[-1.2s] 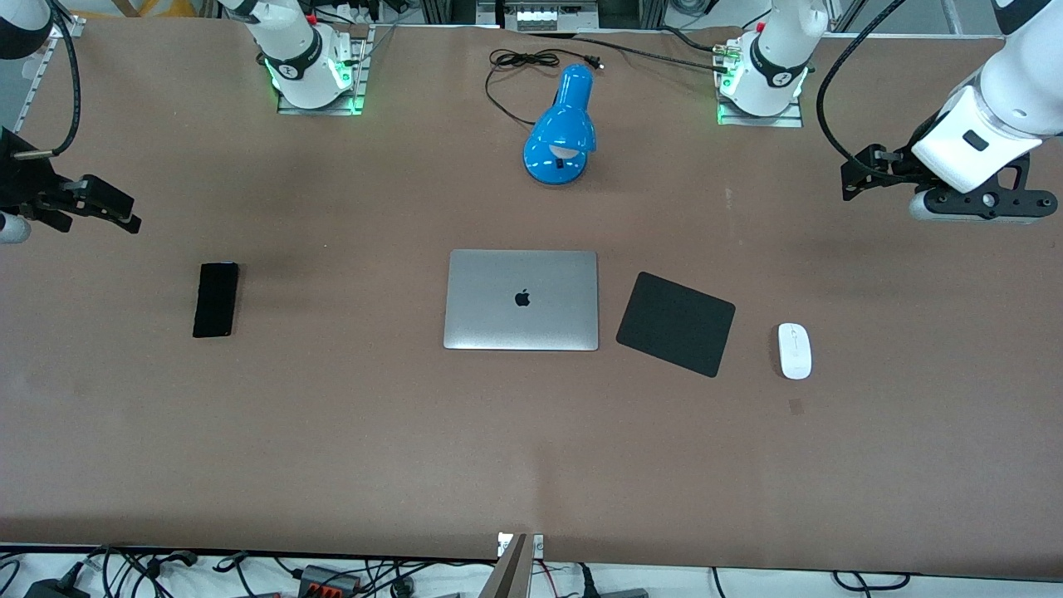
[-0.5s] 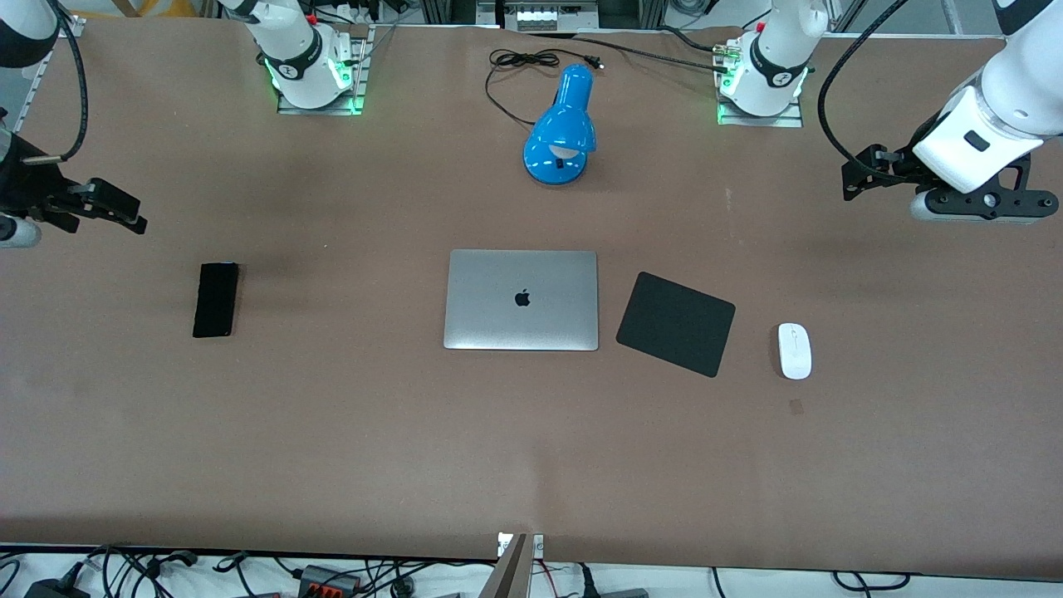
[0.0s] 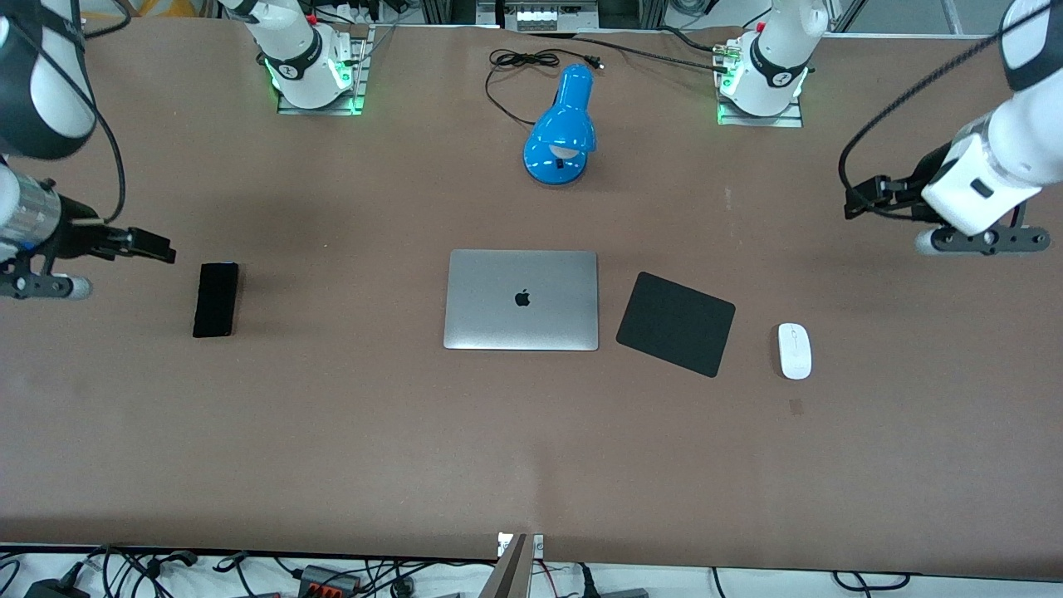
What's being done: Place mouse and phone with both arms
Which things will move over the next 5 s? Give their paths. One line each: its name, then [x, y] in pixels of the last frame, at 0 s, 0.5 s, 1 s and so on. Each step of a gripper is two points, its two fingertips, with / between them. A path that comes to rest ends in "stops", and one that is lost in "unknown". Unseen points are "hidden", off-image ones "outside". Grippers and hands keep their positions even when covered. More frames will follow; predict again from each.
black phone: [216, 299] [216, 299] [216, 299] [216, 299] [216, 299] [217, 299] [220, 295] [253, 303] [317, 307] [363, 305] [383, 303]
white mouse: [794, 350] [794, 350] [794, 350] [794, 350] [794, 350] [794, 350] [794, 350] [793, 348] [750, 332] [708, 318] [696, 317]
robot's left gripper: [847, 213]/[908, 213] [820, 262]/[875, 261] [783, 332]/[828, 331] [779, 341]/[823, 340] [777, 346]/[820, 352] [775, 345]/[817, 353] [770, 343]/[812, 351] [775, 342]/[802, 347] [729, 322]/[755, 324] [672, 304]/[699, 304] [659, 306]/[686, 306]
robot's right gripper: [116, 254]/[170, 257] [160, 292]/[206, 297] [192, 309]/[233, 312] [192, 307]/[233, 307] [195, 304]/[236, 303] [197, 304]/[237, 303] [203, 299]/[236, 298] [222, 309]/[256, 304] [315, 315]/[349, 311] [364, 302]/[399, 303] [384, 302]/[418, 302]

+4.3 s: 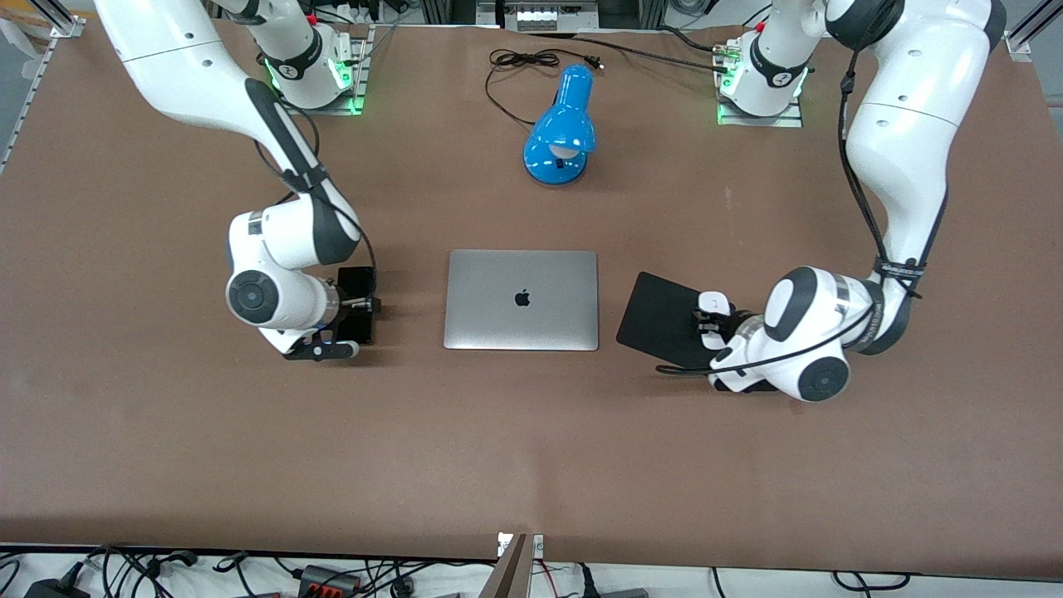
black phone: [354, 306] [373, 304] [393, 302] [412, 301] stops
white mouse: [714, 319] [702, 318] [690, 317] [678, 316] stops
robot's left gripper: [696, 312]/[723, 313] [662, 301]/[689, 301] [655, 307]/[693, 308] [709, 306]/[757, 306] [790, 273]/[849, 267] [844, 222]/[909, 218] [817, 207]/[878, 205] [848, 216]/[910, 211] [855, 215]/[918, 209] stops
robot's right gripper: [337, 308]/[371, 308] [379, 300]/[413, 301] [390, 303]/[423, 303] [390, 302]/[428, 303] [350, 306]/[398, 308] [231, 301]/[287, 306] [80, 297]/[140, 303] [47, 274]/[112, 278] [66, 248]/[130, 248] [67, 239]/[130, 239] [72, 234]/[135, 234]

